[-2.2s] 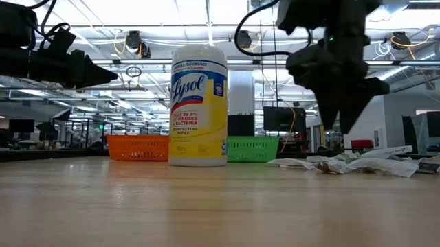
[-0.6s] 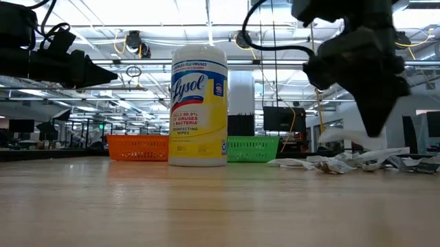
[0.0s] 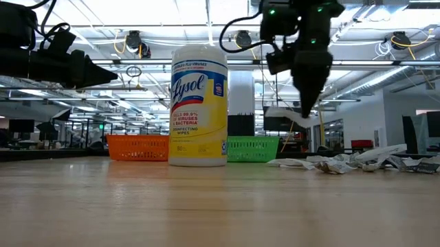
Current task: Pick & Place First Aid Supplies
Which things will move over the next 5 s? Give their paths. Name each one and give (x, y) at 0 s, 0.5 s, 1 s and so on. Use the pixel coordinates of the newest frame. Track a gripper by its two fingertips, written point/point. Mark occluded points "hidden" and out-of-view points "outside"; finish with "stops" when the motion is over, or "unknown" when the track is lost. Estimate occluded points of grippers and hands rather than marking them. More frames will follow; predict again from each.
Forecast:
long white bandage packet: (289, 116) (260, 121) (237, 126) (239, 140) (241, 148) stops
long white bandage packet: (380, 152) (380, 152) (380, 152) (380, 152) (380, 152) (380, 152) (380, 152) (379, 153) (369, 149) (335, 124) (289, 119)
creased white bandage packet: (339, 159) (339, 159) (339, 159) (339, 159) (339, 159) (339, 159) (339, 159) (339, 159) (336, 159) (329, 157) (328, 156)
robot's right gripper: (305, 115)/(305, 115) (260, 124)/(260, 124) (251, 129)/(251, 129) (249, 129)/(248, 127) (282, 123)/(288, 123) (317, 117)/(326, 119) (371, 127)/(379, 128) (393, 143)/(399, 142) (395, 144)/(395, 144) (355, 113)/(355, 113) (306, 115)/(306, 115)

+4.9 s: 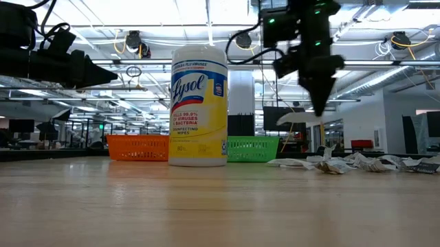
long white bandage packet: (300, 118) (243, 124) (237, 136) hidden hidden hidden hidden hidden hidden hidden hidden
creased white bandage packet: (328, 156) (328, 156) (328, 156) (328, 156) (328, 156) (328, 156) (327, 151) (318, 135) (288, 120) (257, 128) (246, 135)
robot's right gripper: (319, 114)/(319, 114) (262, 124)/(262, 124) (255, 134)/(255, 134) (260, 120)/(256, 117) (298, 122)/(288, 119) (338, 148)/(323, 145) (330, 149)/(328, 149) (318, 126)/(318, 126) (285, 111)/(285, 111) (252, 125)/(252, 125) (244, 130)/(243, 129)

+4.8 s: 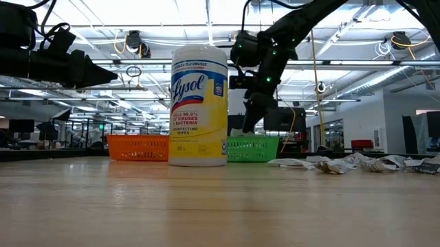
flat white bandage packet: (291, 163) (291, 163) (291, 163) (291, 163) (291, 163) (288, 159) (288, 145) (276, 121) (249, 119) hidden hidden
robot's right gripper: (245, 130)/(245, 130) (241, 127)/(241, 126) (245, 115)/(251, 117) (263, 125)/(270, 126) (287, 148)/(294, 149) (293, 167)/(295, 166) (297, 144)/(297, 144) (281, 120)/(281, 120) (251, 114)/(251, 114) (241, 129)/(241, 128) (245, 121)/(247, 117)

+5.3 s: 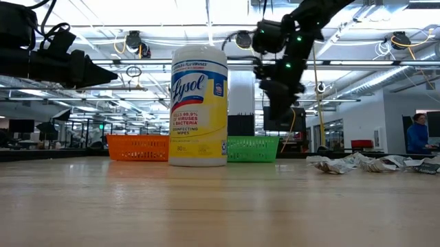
small white bandage packet: (355, 158) (355, 158) (356, 159) (356, 158) (332, 132) (287, 116) (255, 128) hidden hidden hidden hidden
robot's right gripper: (270, 118)/(275, 116) (318, 133)/(324, 130) (348, 154)/(354, 150) (352, 154)/(353, 153) (323, 128)/(323, 128) (278, 108)/(278, 108) (245, 124)/(245, 124) (242, 135)/(242, 134) (248, 128)/(254, 127) (294, 121)/(304, 121) (371, 134)/(381, 133)

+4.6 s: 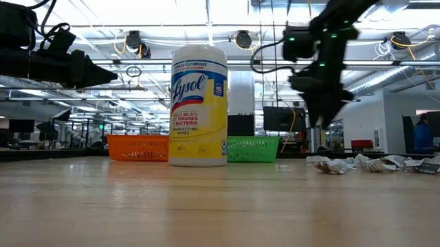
small white bandage packet: (433, 160) (433, 160) (435, 160) (429, 151) (373, 133) (301, 123) (248, 128) hidden hidden hidden hidden
robot's right gripper: (308, 124)/(319, 124) (385, 136)/(396, 135) (439, 152)/outside outside (379, 122)/(379, 122) (299, 114)/(299, 114) (251, 125)/(251, 125) (240, 136)/(240, 136) (242, 132)/(244, 130) (250, 113)/(250, 113) (286, 111)/(282, 112)

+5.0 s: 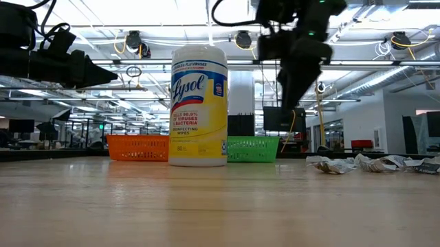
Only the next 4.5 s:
crumpled printed bandage packet: (334, 167) (334, 167) (331, 163) (313, 123) (272, 99) (242, 118) (240, 140) hidden hidden hidden
robot's right gripper: (286, 111)/(282, 112) (335, 146)/(323, 145) (346, 175)/(337, 172) (322, 125)/(321, 125) (277, 104)/(277, 104) (247, 120)/(247, 120) (241, 138)/(241, 138) (242, 138)/(243, 136) (259, 125)/(267, 125) (306, 124)/(315, 124)

